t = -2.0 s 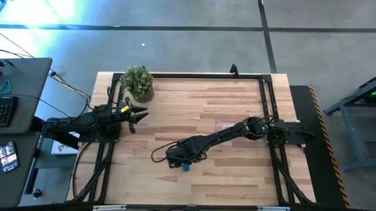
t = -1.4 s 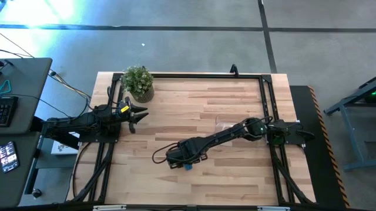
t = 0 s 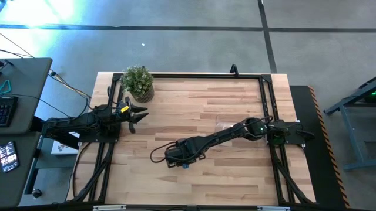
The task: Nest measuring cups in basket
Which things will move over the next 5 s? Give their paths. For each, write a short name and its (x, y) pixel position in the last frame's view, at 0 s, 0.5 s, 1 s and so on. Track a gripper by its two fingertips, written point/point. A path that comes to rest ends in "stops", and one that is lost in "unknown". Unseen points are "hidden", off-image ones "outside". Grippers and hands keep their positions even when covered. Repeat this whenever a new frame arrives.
blue measuring cup: (182, 155) (183, 153) (191, 147) (207, 133) (227, 126) (241, 126) (243, 128) (240, 129) (237, 132) (236, 135) (238, 135)
robot's right gripper: (181, 162)/(186, 161) (181, 162)/(186, 160) (189, 156)/(194, 155) (203, 139)/(209, 138) (225, 130)/(231, 128) (240, 135)/(245, 133) (246, 138)/(250, 136) (245, 137)/(248, 133) (242, 139)/(244, 135) (242, 142)/(244, 137) (243, 143)/(246, 136)

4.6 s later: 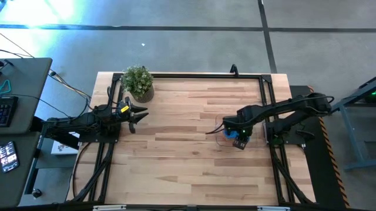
robot's right gripper: (242, 142)/(244, 137) (243, 143)/(246, 135) (235, 132)/(239, 124) (229, 119)/(231, 111) (234, 125)/(234, 115) (239, 123)/(239, 114) (238, 124)/(238, 115) stops

